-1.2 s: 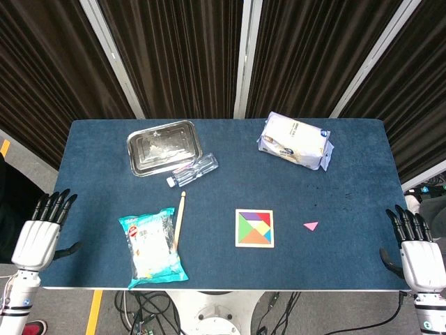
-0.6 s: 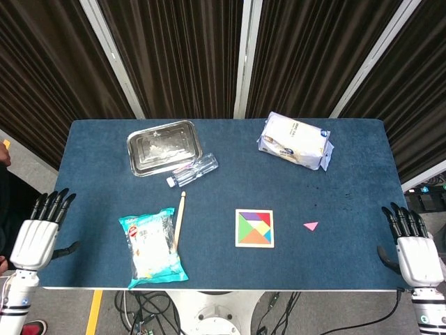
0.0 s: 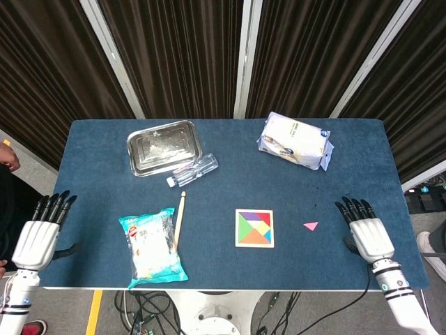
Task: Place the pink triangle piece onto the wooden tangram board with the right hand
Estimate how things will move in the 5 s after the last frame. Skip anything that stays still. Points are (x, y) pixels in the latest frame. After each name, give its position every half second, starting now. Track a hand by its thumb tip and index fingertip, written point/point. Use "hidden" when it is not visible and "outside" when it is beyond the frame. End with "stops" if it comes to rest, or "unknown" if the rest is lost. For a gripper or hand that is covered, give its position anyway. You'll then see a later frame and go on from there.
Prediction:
pink triangle piece: (311, 226) (311, 226) (311, 226) (311, 226) (311, 226) (311, 226) (299, 222) (276, 221) (263, 224) (258, 223) (254, 223)
left robot hand: (78, 245)/(76, 196) (77, 246)/(75, 198) (76, 246)/(74, 198) (76, 246)/(75, 198) (77, 246)/(76, 198) (78, 247)/(76, 198) (77, 247)/(74, 198) (74, 247)/(71, 198) (72, 246)/(68, 199) (70, 247)/(65, 199) (68, 248)/(61, 199)
right robot hand: (344, 238)/(336, 202) (321, 235)/(309, 203) (313, 233)/(303, 209) (312, 232)/(304, 214) (312, 230)/(309, 216) (312, 230)/(309, 216) (301, 227)/(297, 212) (279, 226)/(275, 211) (265, 230)/(262, 213) (259, 229)/(257, 213) (256, 229)/(254, 212)

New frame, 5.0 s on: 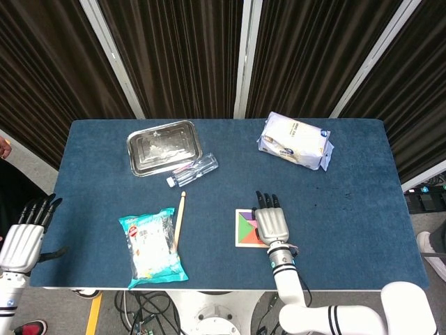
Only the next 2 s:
right robot hand: (256, 229)/(254, 212) (255, 229)/(253, 212) (256, 227)/(252, 206) (298, 229)/(297, 200) (352, 231)/(354, 193)

